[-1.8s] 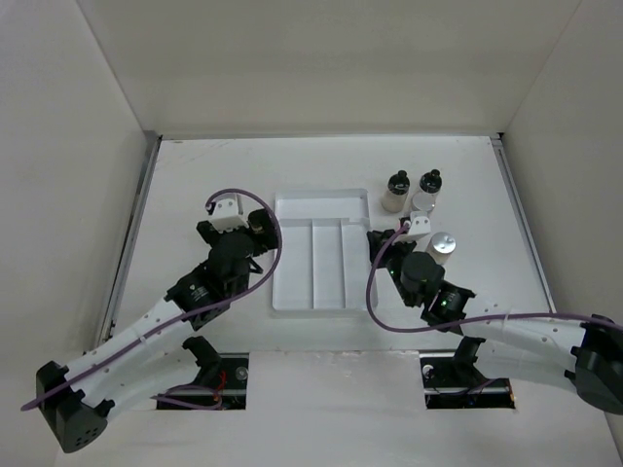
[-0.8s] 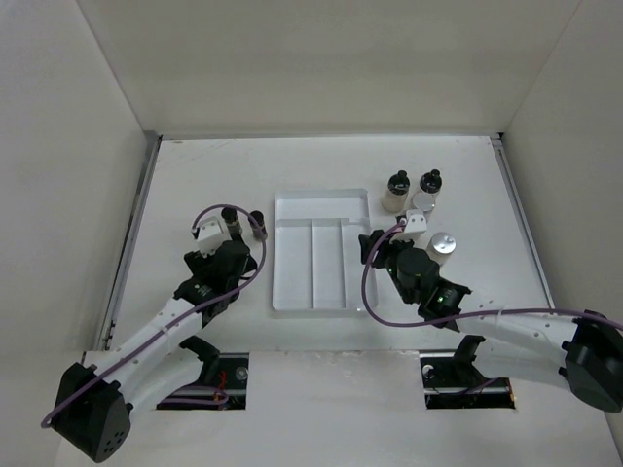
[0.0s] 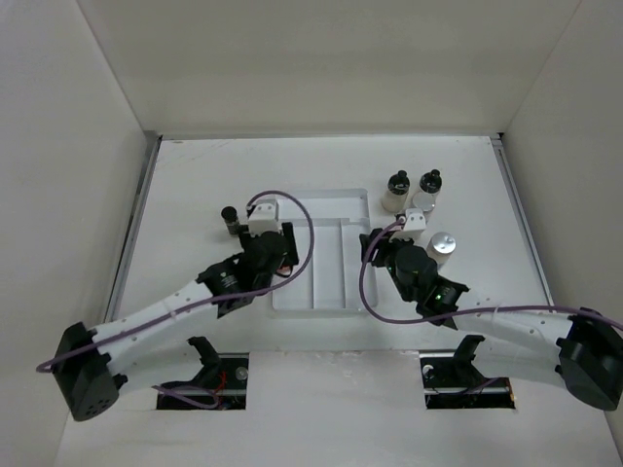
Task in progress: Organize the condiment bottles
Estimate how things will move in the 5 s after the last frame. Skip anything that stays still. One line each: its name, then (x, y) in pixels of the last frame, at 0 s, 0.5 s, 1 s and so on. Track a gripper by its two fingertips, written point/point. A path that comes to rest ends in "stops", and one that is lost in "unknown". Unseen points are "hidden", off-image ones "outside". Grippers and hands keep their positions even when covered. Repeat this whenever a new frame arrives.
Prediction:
white-lidded sauce jar: (279, 261) (295, 211) (296, 202) hidden hidden (295, 201) stops
pink-capped bottle: hidden hidden hidden hidden (397, 243) (397, 243) (368, 204) (340, 192) (326, 202) stops
robot's left gripper: (266, 242)/(290, 241) (280, 193)/(301, 190) (287, 194)/(307, 193) (282, 192)/(314, 191) (299, 198)/(336, 200) (281, 236)/(315, 241) (272, 239)/(306, 241) (256, 236)/(289, 235) (259, 239)/(293, 238) stops
robot's right gripper: (361, 234)/(380, 232) (362, 232)/(382, 231) (357, 234)/(384, 232) (382, 221)/(410, 224) (391, 213)/(417, 217) (393, 225)/(412, 227) (381, 191)/(399, 194) (320, 192)/(336, 191) (313, 194)/(340, 192) (395, 157)/(419, 161) (389, 176)/(419, 178)

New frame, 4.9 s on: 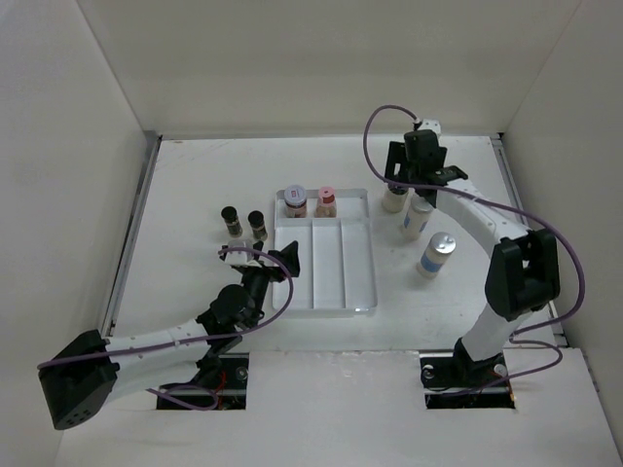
black-capped bottle of white powder: (395, 192) (394, 188) (393, 182) (359, 183) (353, 199) stops
robot's left gripper: (261, 240)/(295, 240) (262, 240)/(295, 240) (262, 241)/(296, 241) (263, 241)/(297, 241) (261, 240)/(295, 239) (237, 227)/(268, 221) (244, 216)/(270, 212) (246, 220)/(266, 216) (249, 216)/(263, 214) (282, 218)/(297, 218) (291, 223)/(305, 224)
robot's right gripper: (392, 173)/(423, 176) (385, 180)/(413, 182) (389, 181)/(410, 182) (353, 174)/(375, 172) (341, 193)/(367, 189) (363, 178)/(385, 178) (362, 223)/(383, 221) (363, 214)/(384, 213) (363, 215)/(384, 214) (366, 215)/(386, 215) (368, 214)/(388, 213)

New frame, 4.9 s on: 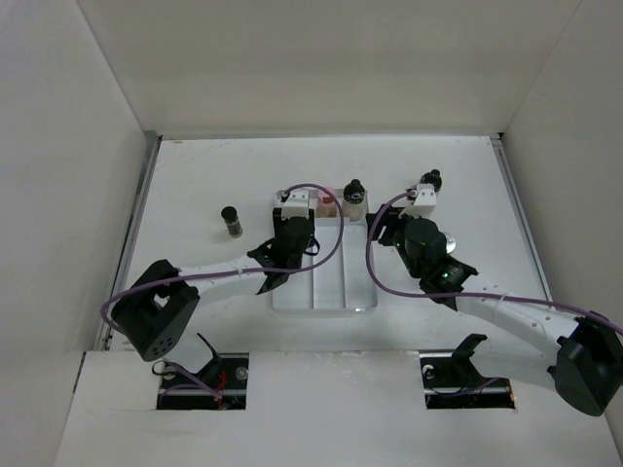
small dark spice jar: (231, 221) (231, 221) hidden hidden hidden hidden hidden hidden (295, 269) stops
silver-lidded shaker with blue label: hidden hidden hidden hidden hidden hidden hidden hidden (418, 215) (415, 215) (357, 226)
robot's left gripper: (291, 222)/(305, 223) (280, 221)/(308, 221) (215, 208)/(243, 197) (218, 217)/(236, 210) (235, 218)/(249, 214) (272, 252)/(287, 253) (287, 260)/(302, 262) (277, 260)/(313, 264) (235, 245)/(269, 238) (227, 251)/(260, 242) (224, 250)/(256, 239)
robot's right gripper: (368, 214)/(388, 213) (368, 213)/(389, 213) (366, 214)/(388, 213) (364, 216)/(387, 215) (363, 217)/(386, 216) (363, 216)/(386, 216) (362, 217)/(386, 216) (389, 200)/(421, 205) (408, 195)/(440, 202) (406, 195)/(429, 198) (338, 216)/(361, 212)

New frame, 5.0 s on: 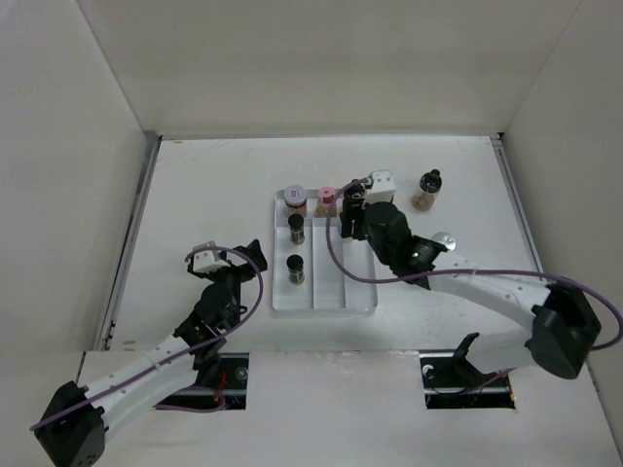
silver-lidded shaker with blue label: (358, 226) (337, 228) (328, 227) stops
silver-lidded shaker with blue label: (436, 254) (436, 254) (436, 254) (436, 254) (436, 254) (413, 257) (355, 266) (329, 268) stops
robot's right gripper: (342, 213)/(365, 209) (329, 218)/(351, 212) (316, 218)/(340, 212) (370, 200)/(405, 202) (427, 230)/(459, 243) (427, 233)/(450, 241) (339, 247)/(362, 243) (315, 254)/(337, 247) (320, 240)/(354, 234) (411, 181)/(442, 192) (417, 171)/(447, 180)

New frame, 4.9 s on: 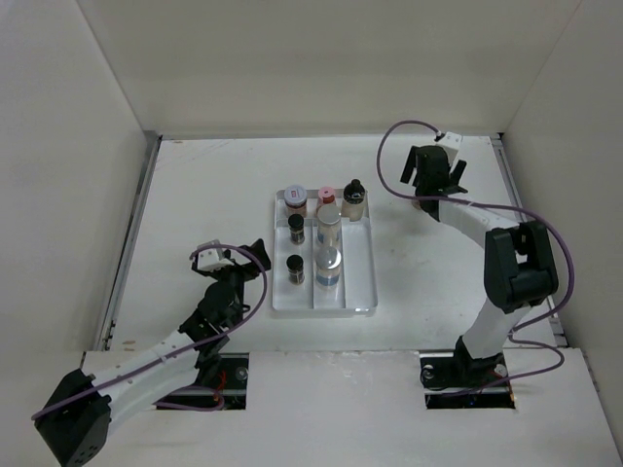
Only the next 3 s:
black-capped bottle of brown spice: (426, 190) (424, 190) (392, 208) (366, 227) (358, 235) stops
robot's left gripper: (228, 249)/(260, 239) (230, 249)/(262, 239) (229, 246)/(260, 236) (219, 247)/(249, 234) (219, 253)/(250, 239) (229, 244)/(264, 232) (237, 248)/(273, 240)
robot's right gripper: (415, 172)/(445, 181) (421, 177)/(440, 183) (399, 195)/(422, 199) (355, 220)/(377, 219) (344, 222)/(376, 220) (397, 205)/(427, 214) (406, 209)/(433, 222)

